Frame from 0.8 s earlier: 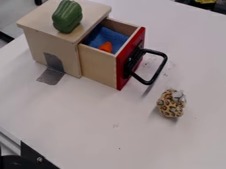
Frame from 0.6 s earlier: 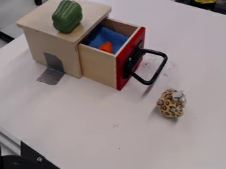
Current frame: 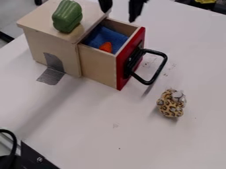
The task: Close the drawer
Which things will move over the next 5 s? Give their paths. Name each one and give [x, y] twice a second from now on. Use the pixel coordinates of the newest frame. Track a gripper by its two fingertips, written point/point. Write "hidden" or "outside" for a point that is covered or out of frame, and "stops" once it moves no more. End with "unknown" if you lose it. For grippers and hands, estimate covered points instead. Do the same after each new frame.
red-fronted wooden drawer: [112, 53] [112, 53] [112, 53] [117, 55] [120, 56] [120, 56] [116, 53] [103, 50] [90, 47] [88, 47] [87, 46]
leopard plush toy: [171, 103] [171, 103] [171, 103] [166, 105] [164, 107] [166, 108] stops
black robot gripper: [105, 12]/[131, 22] [140, 41]/[167, 53] [151, 69]/[176, 82] [155, 82]/[169, 88] [157, 89]/[164, 92] [159, 86]/[166, 90] [155, 81]/[162, 84] [140, 74]/[147, 77] [126, 67]/[133, 70] [125, 68]/[132, 70] [124, 66]/[131, 68]

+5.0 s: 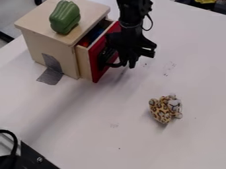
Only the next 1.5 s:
red-fronted wooden drawer: [87, 46] [79, 43] [75, 42] [74, 40]
black robot gripper: [124, 66]/[131, 68] [114, 62]/[121, 64] [100, 64]/[117, 67] [88, 64]/[114, 69]

